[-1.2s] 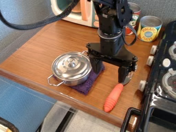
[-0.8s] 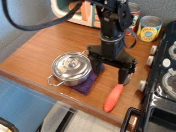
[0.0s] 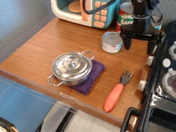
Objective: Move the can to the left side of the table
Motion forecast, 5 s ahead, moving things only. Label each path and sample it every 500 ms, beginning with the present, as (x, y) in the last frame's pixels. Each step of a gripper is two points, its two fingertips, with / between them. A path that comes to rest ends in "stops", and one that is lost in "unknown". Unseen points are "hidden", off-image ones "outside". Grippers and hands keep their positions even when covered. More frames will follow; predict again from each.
short silver can: (113, 42) (113, 42) (113, 42) (113, 42) (113, 42) (113, 42) (113, 42) (111, 42) (105, 41) (90, 39) (76, 37)
black robot gripper: (128, 50)/(149, 54) (131, 49)/(152, 52) (131, 49)/(152, 53) (110, 35)/(129, 35) (102, 30)/(120, 28) (110, 32)/(129, 32) (122, 36)/(142, 37) (125, 41)/(145, 42) (120, 47)/(139, 48) (103, 44)/(121, 45) (86, 39)/(104, 40)

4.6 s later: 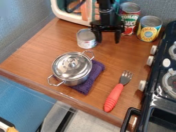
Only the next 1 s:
short silver can: (87, 39) (73, 37) (60, 37)
black robot gripper: (100, 43)/(117, 43) (83, 38)/(101, 39) (71, 34)/(88, 35)

